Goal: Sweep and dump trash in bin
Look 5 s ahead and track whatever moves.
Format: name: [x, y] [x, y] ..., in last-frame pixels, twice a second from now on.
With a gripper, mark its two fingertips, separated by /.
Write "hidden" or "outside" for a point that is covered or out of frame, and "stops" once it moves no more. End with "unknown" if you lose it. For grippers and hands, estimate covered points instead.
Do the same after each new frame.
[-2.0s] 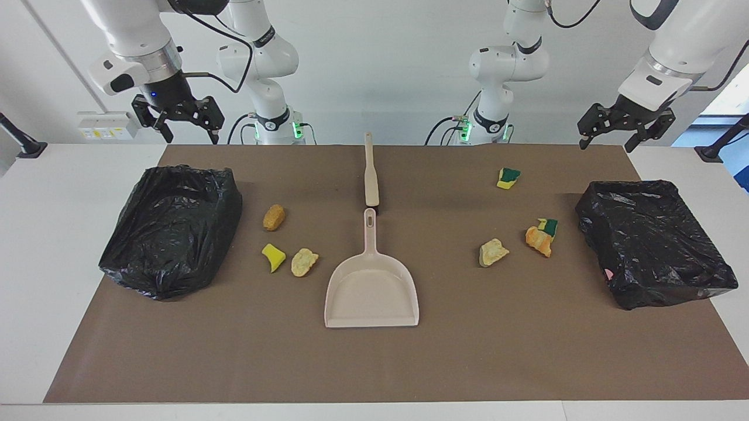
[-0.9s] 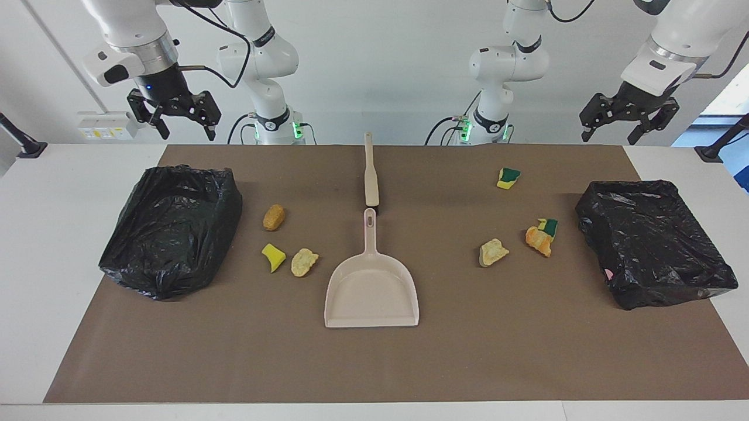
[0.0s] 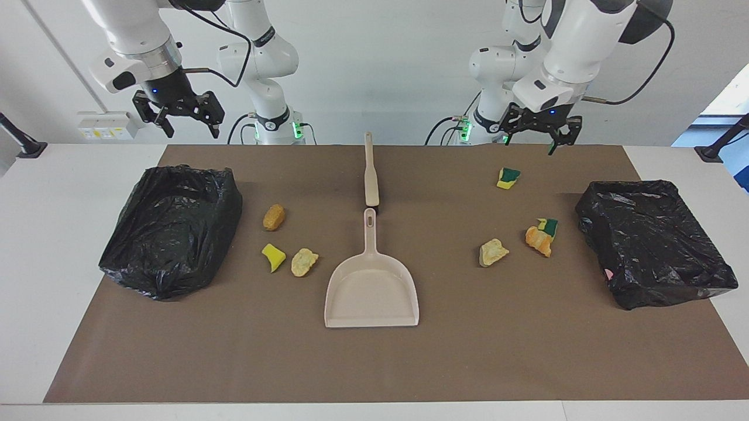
beige dustpan: [371, 285] [371, 285] [371, 285] [371, 285] [371, 285] [371, 285] [371, 285] [371, 286] [370, 287] [363, 283] [352, 261]
beige hand brush: [371, 175] [371, 175] [371, 175] [371, 175] [371, 175] hidden hidden hidden hidden [416, 172] [462, 188]
robot's left gripper: [510, 143]/[549, 151] [441, 153]/[477, 159] [401, 154]/[433, 158] [376, 154]/[405, 159] [360, 151]/[388, 155] [356, 150]/[383, 153] [357, 152]/[382, 154] [366, 155]/[373, 155] [379, 149]/[387, 150] [409, 142]/[417, 142] [450, 161]/[458, 159]
robot's right gripper: [173, 135]/[215, 136] [171, 149]/[212, 150] [181, 191]/[225, 190] [239, 222]/[282, 221] [312, 212]/[350, 211] [338, 218]/[372, 216] [346, 228]/[378, 226] [351, 227]/[380, 225] [360, 228]/[371, 228] [356, 226]/[367, 225] [325, 200]/[337, 197]

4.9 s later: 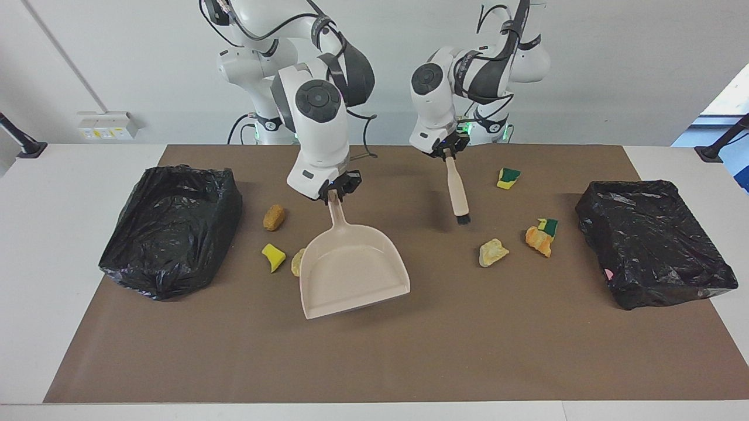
beige dustpan: [351, 264] [356, 236] [365, 233] [379, 225] [390, 222] [404, 220] [410, 219] [414, 222] stops
beige hand brush: [456, 186] [508, 202] [554, 217] [570, 220] [570, 216] [552, 223] [533, 233] [512, 235] [488, 232] [454, 223] [446, 209]
pale yellow bread chunk: [493, 251] [493, 251] [493, 251] [493, 251] [493, 251] [493, 251] [489, 251] [463, 249] [442, 243] [414, 239] [406, 237]
orange croissant piece: [538, 241] [538, 241] [538, 241] [538, 241] [538, 241] [534, 244] [517, 254] [489, 257] [465, 246] [429, 234] [418, 229]
green and yellow sponge piece: [548, 227] [548, 227] [548, 227] [548, 227] [548, 227] [536, 231] [517, 239] [493, 243] [473, 235] [440, 223] [428, 216]
robot's left gripper: [444, 159]/[452, 157] [490, 174]/[498, 171] [533, 191]/[541, 188] [552, 191]/[560, 188] [554, 188]/[562, 186] [538, 195]/[546, 194] [517, 204]/[526, 204] [505, 205]/[514, 206] [492, 203]/[500, 205] [457, 194]/[465, 197] [447, 177]/[456, 180]
robot's right gripper: [328, 204]/[340, 201] [317, 181]/[328, 176] [308, 194]/[317, 187] [320, 195]/[327, 187] [331, 197]/[337, 189] [347, 201]/[352, 193] [352, 200]/[357, 192] [360, 200]/[365, 193] stops

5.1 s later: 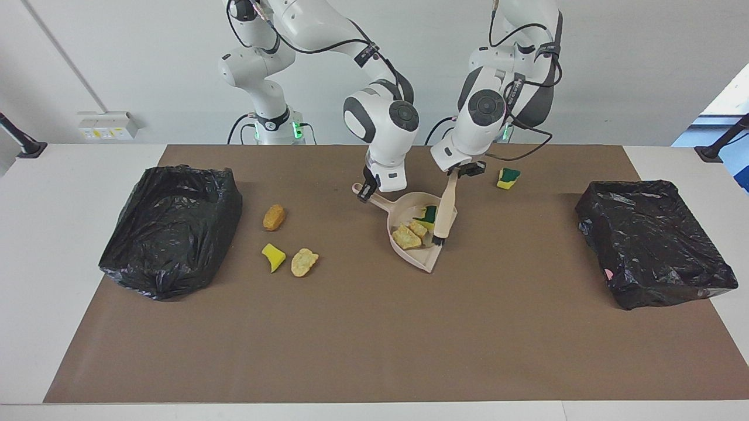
beige dustpan: [417, 225] [418, 222] [419, 213] [414, 190] [416, 180] [421, 181] [416, 181] [407, 181] stops
beige hand brush: [446, 206] [469, 200] [505, 181] [522, 161] [526, 157] [520, 162] [515, 170] [507, 180] [482, 187] [460, 183] [445, 181]
pale yellow bread chunk: [406, 237] [409, 235] [413, 228] [411, 204] [416, 194] [419, 192] [414, 193] [406, 193] stops
orange croissant piece: [418, 229] [421, 226] [425, 219] [421, 195] [423, 183] [428, 184] [423, 185] [414, 185] stops
green and yellow sponge piece: [427, 215] [427, 212] [427, 203] [423, 179] [423, 168] [430, 171] [425, 172] [417, 173] stops
green and yellow sponge piece: [508, 178] [508, 178] [508, 178] [508, 178] [508, 178] [507, 178] [499, 180] [490, 188] [465, 195] [443, 191] [430, 182]
robot's left gripper: [449, 174]/[457, 176] [459, 167]/[467, 167] [483, 148]/[491, 144] [490, 136]/[496, 131] [495, 133]/[500, 128] [494, 136]/[501, 132] [493, 145]/[500, 142] [486, 157]/[493, 154] [467, 161]/[474, 160] [451, 158]/[458, 158] [436, 153]/[444, 154]
robot's right gripper: [363, 201]/[369, 194] [364, 202]/[368, 195] [365, 199]/[368, 191] [359, 178]/[362, 170] [364, 176]/[365, 168] [370, 168]/[373, 161] [365, 167]/[368, 160] [358, 166]/[361, 159] stops

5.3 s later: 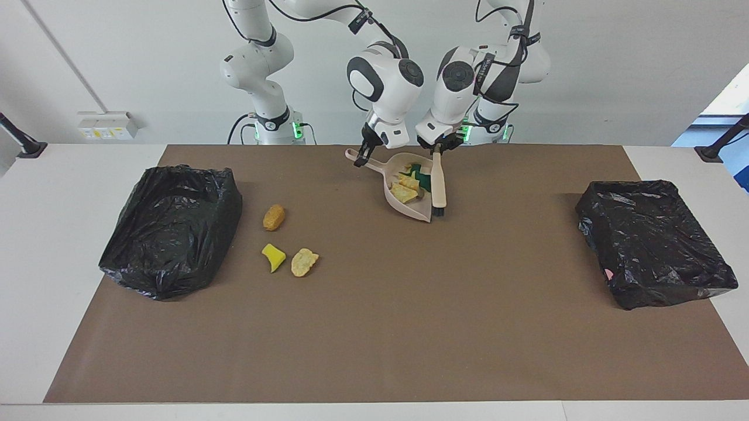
beige dustpan: [407, 182] [407, 182] [406, 183] [403, 184] [391, 180] [369, 174] [318, 175] [242, 179] [183, 185] [142, 195] [116, 199]
beige hand brush: [438, 180] [435, 182] [442, 183] [447, 184] [450, 183] [447, 180] [430, 172] [413, 168] stops
pale yellow bread chunk: [403, 192] [401, 191] [400, 191] [397, 193] [384, 188] [359, 183] [305, 184] [226, 189] [168, 194] [137, 204] [134, 214]
orange croissant piece: [407, 182] [403, 179] [402, 180] [401, 181] [389, 176] [366, 170] [316, 170] [240, 174] [185, 180] [155, 192] [151, 201]
green and yellow sponge piece: [413, 171] [408, 170] [410, 171] [411, 173] [401, 168] [382, 161] [334, 159] [261, 164] [208, 172] [176, 184] [167, 191]
green and yellow sponge piece: [424, 178] [420, 175] [422, 178] [421, 179] [410, 174] [389, 167] [340, 166] [266, 169] [214, 180] [186, 198] [178, 212]
robot's left gripper: [431, 153]/[439, 154] [428, 154]/[436, 155] [435, 154]/[443, 155] [438, 153]/[446, 154] [440, 154]/[448, 154] [435, 151]/[443, 151] [421, 144]/[429, 144] [401, 144]/[409, 143] [403, 146]/[410, 145] [401, 145]/[410, 145] [392, 147]/[419, 148]
robot's right gripper: [357, 166]/[360, 159] [357, 166]/[360, 159] [356, 166]/[359, 159] [355, 167]/[358, 160] [338, 164]/[341, 156] [316, 155]/[320, 147] [254, 153]/[260, 145] [178, 154]/[186, 145] [106, 154]/[117, 146] [44, 156]/[56, 148] [38, 165]/[47, 156]

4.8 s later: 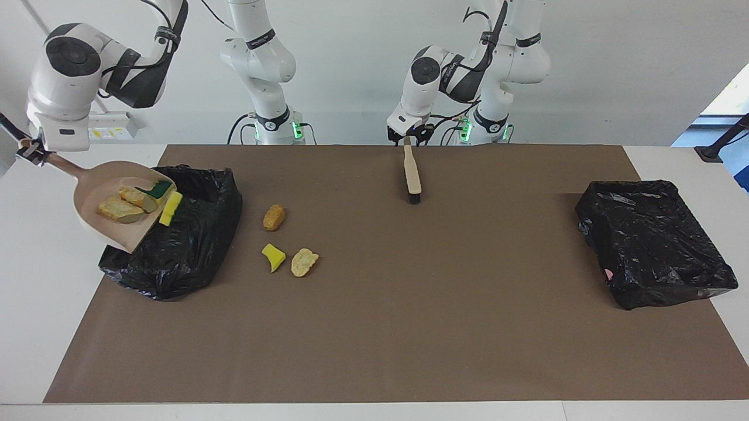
beige dustpan: [118, 200] [113, 199] [110, 190] [110, 173] [145, 173] [200, 183] [265, 196] [317, 217] [353, 251] [390, 272] [420, 277]
pale yellow bread chunk: [119, 209] [151, 219] [149, 224] [144, 232] stops
orange croissant piece: [138, 199] [167, 205] [167, 206] [167, 208] hidden hidden [167, 208] stops
green and yellow sponge piece: [158, 191] [178, 192] [178, 192] [178, 193] hidden hidden [178, 193] stops
green and yellow sponge piece: [171, 208] [187, 216] [187, 216] [186, 216] [186, 216] hidden [186, 216] stops
robot's left gripper: [395, 145]/[415, 145] [405, 154]/[434, 155] [454, 166]/[487, 168] [517, 164]/[553, 168] [571, 141]/[611, 147] [570, 132]/[612, 139] stops
robot's right gripper: [38, 163]/[48, 154] [33, 167]/[41, 157] [21, 156]/[29, 146] [18, 123]/[27, 114] [65, 120]/[75, 112] [124, 134]/[134, 127] [209, 146]/[220, 141] [278, 162]/[289, 159] [334, 189]/[346, 188] [379, 211]/[390, 211] [408, 220]/[419, 220]

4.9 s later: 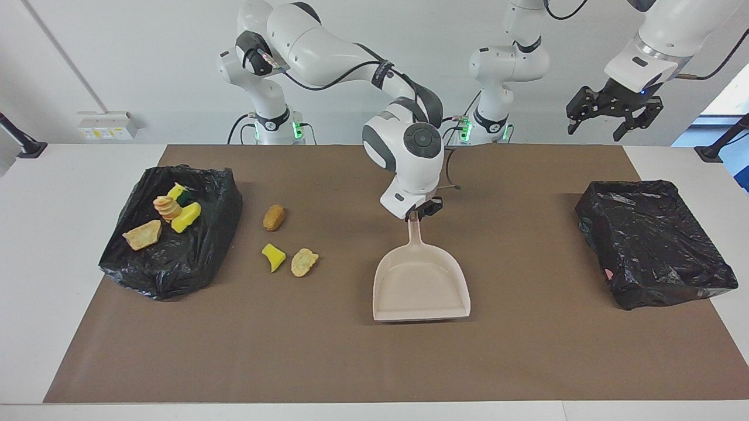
robot's left gripper: [573, 131]/[615, 137] [572, 130]/[614, 136] [572, 130]/[613, 136] [573, 134]/[616, 139] [574, 135]/[617, 140] [563, 142]/[607, 148] [497, 175]/[537, 181] [441, 207]/[478, 213] [409, 226]/[443, 227] [406, 238]/[438, 239] [410, 244]/[433, 244]
robot's right gripper: [407, 220]/[418, 220] [409, 224]/[419, 223] [408, 225]/[422, 224] [401, 214]/[434, 213] [398, 173]/[430, 171] [395, 143]/[424, 139] [392, 141]/[418, 137] [389, 142]/[414, 139] [394, 143]/[412, 140] [400, 143]/[407, 142] [395, 137]/[402, 136]

